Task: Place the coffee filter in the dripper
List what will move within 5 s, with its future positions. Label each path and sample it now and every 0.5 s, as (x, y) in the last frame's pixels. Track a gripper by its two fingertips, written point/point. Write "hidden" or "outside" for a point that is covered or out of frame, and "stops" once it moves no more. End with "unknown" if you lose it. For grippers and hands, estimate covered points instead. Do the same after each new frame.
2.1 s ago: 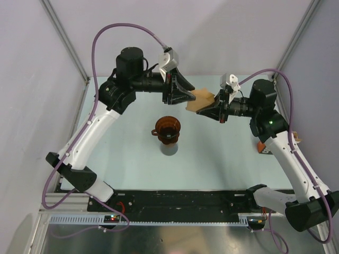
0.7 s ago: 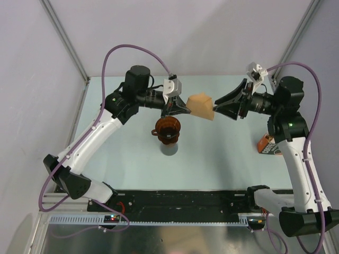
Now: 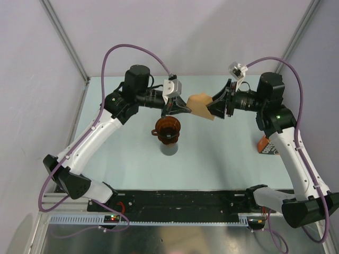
brown paper coffee filter: (201, 106) (202, 106) (203, 102) (204, 92) (205, 86) (205, 88) (205, 90) (204, 95) (203, 99) (202, 100) (201, 93)
robot's left gripper: (192, 111)/(192, 111) (193, 111)/(193, 111) (194, 108)/(193, 113) (187, 87)/(194, 108) (196, 86)/(201, 103) (198, 89)/(202, 100) (200, 91)/(203, 102) (198, 93)/(200, 104) (197, 92)/(200, 107) (185, 84)/(192, 101) (183, 80)/(196, 90)
robot's right gripper: (202, 109)/(204, 103) (200, 113)/(201, 104) (199, 110)/(199, 110) (201, 96)/(201, 96) (200, 93)/(200, 93) (199, 94)/(200, 93) (197, 97)/(198, 96) (200, 98)/(201, 97) (200, 101)/(200, 101) (201, 100)/(201, 100) (204, 90)/(204, 90)

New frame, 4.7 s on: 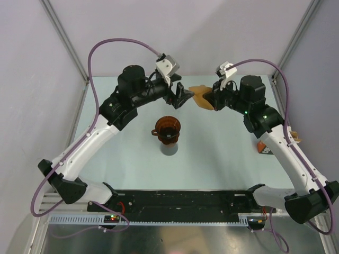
brown paper coffee filter: (202, 97) (200, 90) (197, 89) (192, 96) (190, 100) (190, 100) (191, 99) (197, 97) (189, 105) (167, 120) (168, 123)
robot's left gripper: (182, 78)/(194, 92) (184, 79)/(198, 86) (189, 82)/(194, 84) (189, 85)/(189, 85) (195, 94)/(195, 94) (196, 95)/(196, 95) (197, 96)/(198, 97) (193, 93)/(196, 97) (191, 97)/(191, 97) (163, 113)/(163, 113) (160, 121)/(161, 122)
robot's right gripper: (203, 95)/(203, 95) (203, 88)/(203, 88) (201, 85)/(201, 85) (212, 101)/(225, 85) (199, 117)/(203, 96) (195, 107)/(200, 88) (195, 103)/(197, 93) (200, 106)/(202, 96) (197, 113)/(199, 95) (203, 115)/(208, 100) (201, 115)/(206, 103)

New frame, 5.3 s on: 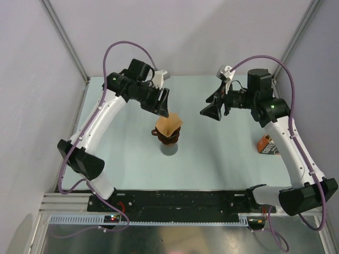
robot's left gripper: (159, 112)/(168, 115) (137, 84)/(148, 87) (124, 77)/(135, 78) (123, 85)/(134, 85) (121, 84)/(133, 84) (121, 83)/(133, 83) (122, 84)/(133, 84) (122, 85)/(133, 84) (122, 85)/(133, 84) (123, 86)/(134, 86) (132, 93)/(138, 92)
robot's right gripper: (200, 112)/(205, 101) (176, 105)/(176, 104) (170, 126)/(170, 126) (169, 130)/(169, 130) (169, 134)/(169, 134) (169, 133)/(169, 133) (168, 135)/(168, 135) (170, 133)/(170, 133) (170, 131)/(170, 131) (168, 127)/(168, 126) (175, 116)/(175, 113)

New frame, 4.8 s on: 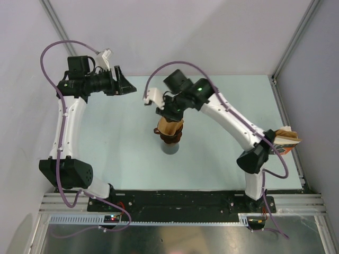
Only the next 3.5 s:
robot's left gripper: (127, 89)/(136, 89) (158, 112)/(158, 112) (164, 121)/(164, 121) (164, 124)/(164, 124) (164, 124)/(164, 124) (163, 119)/(165, 120) (139, 93)/(152, 95) (117, 99)/(133, 100)
robot's right gripper: (168, 121)/(169, 118) (178, 113)/(179, 112) (173, 125)/(174, 123) (175, 128)/(176, 127) (175, 130)/(176, 128) (171, 129)/(173, 124) (181, 108)/(189, 94) (216, 111)/(230, 105)

